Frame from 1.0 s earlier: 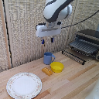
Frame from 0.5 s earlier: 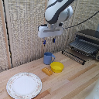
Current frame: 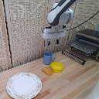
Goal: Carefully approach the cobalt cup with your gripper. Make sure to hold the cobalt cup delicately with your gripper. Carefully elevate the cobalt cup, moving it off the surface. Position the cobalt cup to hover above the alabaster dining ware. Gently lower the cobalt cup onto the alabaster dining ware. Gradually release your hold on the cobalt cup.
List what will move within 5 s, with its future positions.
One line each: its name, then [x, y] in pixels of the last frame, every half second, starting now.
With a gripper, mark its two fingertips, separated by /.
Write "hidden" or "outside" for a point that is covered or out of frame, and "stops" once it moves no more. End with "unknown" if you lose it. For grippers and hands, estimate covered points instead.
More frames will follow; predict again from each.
blue mug: [48, 58] [48, 58] [48, 58] [48, 58] [48, 58] [48, 58] [48, 54] [46, 48] [41, 44] [31, 48] [26, 56]
gripper: [57, 43]/[50, 44] [55, 47]/[48, 48] [56, 51]/[48, 52] [56, 54]/[49, 55] [56, 57]/[49, 58] [53, 57]/[50, 58] [52, 55]/[52, 55] [52, 46]/[52, 46] [45, 43]/[45, 43] [35, 46]/[35, 46] [28, 55]/[28, 55]

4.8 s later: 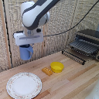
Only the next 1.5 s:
blue mug: [26, 52] [26, 63] [26, 74] [26, 81]
gripper: [30, 50]/[30, 51] [27, 62]/[26, 63] [30, 75]/[30, 75] [29, 79]/[29, 79]

